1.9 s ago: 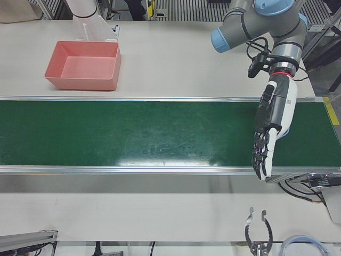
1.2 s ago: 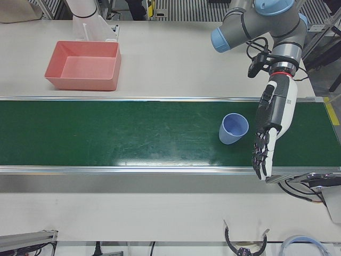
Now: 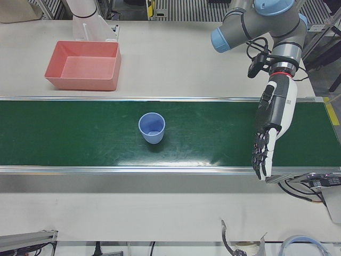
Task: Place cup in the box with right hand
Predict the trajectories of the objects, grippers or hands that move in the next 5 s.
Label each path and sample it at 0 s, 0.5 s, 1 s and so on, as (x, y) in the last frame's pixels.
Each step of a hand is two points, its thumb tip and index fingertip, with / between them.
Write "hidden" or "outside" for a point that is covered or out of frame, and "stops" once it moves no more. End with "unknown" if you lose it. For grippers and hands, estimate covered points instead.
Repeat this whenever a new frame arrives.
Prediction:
blue plastic cup: (152, 128) (118, 128) (84, 128) (67, 127) hidden hidden hidden hidden hidden hidden hidden

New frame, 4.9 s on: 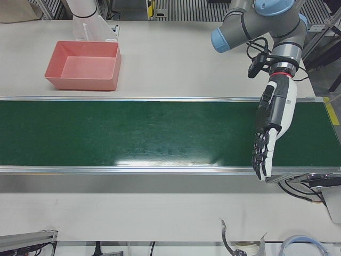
blue plastic cup: hidden hidden hidden hidden hidden (45, 38) (64, 55) (84, 72) (91, 77) stops
left robot hand: outside outside outside outside outside (51, 22)/(55, 45) (48, 21)/(53, 47) (46, 19)/(50, 49) outside outside outside

